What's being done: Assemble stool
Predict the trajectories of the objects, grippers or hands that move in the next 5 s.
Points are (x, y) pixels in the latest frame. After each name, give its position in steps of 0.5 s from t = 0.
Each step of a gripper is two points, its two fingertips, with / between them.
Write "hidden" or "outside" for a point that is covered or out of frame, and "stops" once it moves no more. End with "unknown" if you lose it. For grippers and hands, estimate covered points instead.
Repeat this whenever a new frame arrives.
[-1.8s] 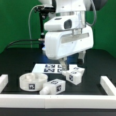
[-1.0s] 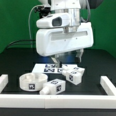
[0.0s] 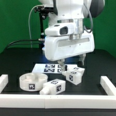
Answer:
white stool leg: (73, 77) (73, 77) (73, 77) (71, 74) (63, 69) (53, 67) (47, 70) (45, 71) stops
gripper: (66, 70)/(80, 66) (75, 74)/(88, 70) (70, 81)/(84, 76) (71, 81)/(78, 79) (55, 68)/(62, 66) (54, 69)/(61, 67) (42, 74)/(49, 73) (43, 74)/(50, 73) (40, 67)/(55, 63) (38, 74)/(53, 70) (36, 79)/(51, 75)

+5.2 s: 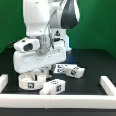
round white stool seat: (32, 81) (32, 81) (31, 78) (56, 71) (73, 72) (82, 78) (90, 85) (93, 89) (94, 92) stops
gripper: (35, 80)/(50, 75) (42, 78)/(44, 77) (43, 73)/(44, 73) (66, 64)/(67, 64) (87, 75)/(88, 75) (90, 74)/(91, 74) (98, 80)/(98, 80) (99, 83)/(99, 83) (99, 87)/(100, 86) (99, 76)/(105, 70) (97, 76)/(104, 69)

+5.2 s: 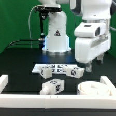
white stool leg: (75, 72) (75, 72) (75, 72) (75, 72) (75, 72) (74, 72) (74, 70) (78, 63) (82, 61) (87, 61) (91, 61)
gripper: (92, 71)/(99, 65) (93, 66)/(101, 60) (81, 67)/(90, 61) (80, 70)/(89, 64) (81, 72)/(90, 67) (73, 76)/(82, 69) (75, 74)/(80, 71) (80, 64)/(86, 61) (83, 62)/(89, 60) (89, 56)/(97, 55) (94, 52)/(102, 51)

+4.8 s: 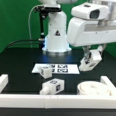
white stool leg: (91, 61) (92, 62) (93, 63) (94, 64) (92, 68) (97, 69) (100, 69) (92, 74) (94, 77) (94, 79) (93, 80)
gripper: (89, 57)/(97, 56) (89, 51)/(98, 50) (86, 58)/(96, 57) (89, 57)/(99, 56) (88, 60)/(98, 60) (90, 63)/(101, 62) (94, 63)/(104, 61) (86, 67)/(97, 65) (88, 71)/(99, 70) (86, 75)/(97, 74) (86, 75)/(97, 74)

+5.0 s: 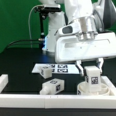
white stool leg: (93, 80) (94, 80) (94, 80) (94, 80) (94, 80) (94, 80) (100, 80) (105, 80) (108, 80) stops
gripper: (86, 75)/(97, 74) (88, 76)/(108, 71) (87, 76)/(108, 70) (85, 76)/(107, 72) (83, 80)/(104, 76) (89, 79)/(100, 78) (97, 78)/(106, 79) (105, 77)/(111, 80) (109, 78)/(110, 81) (104, 66)/outside (102, 68)/outside

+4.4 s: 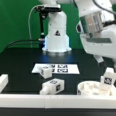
white stool leg: (108, 80) (108, 80) (108, 80) (108, 80) (108, 80) (107, 80) (106, 80) (104, 80) (102, 80) stops
gripper: (104, 69)/outside (103, 68)/outside (102, 69)/outside (103, 70)/outside (105, 80)/(114, 71) (105, 77)/(112, 73) (100, 75)/(112, 74) (99, 74)/(110, 75) (101, 74)/(108, 77) (90, 71)/(111, 71) (90, 72)/(112, 69)

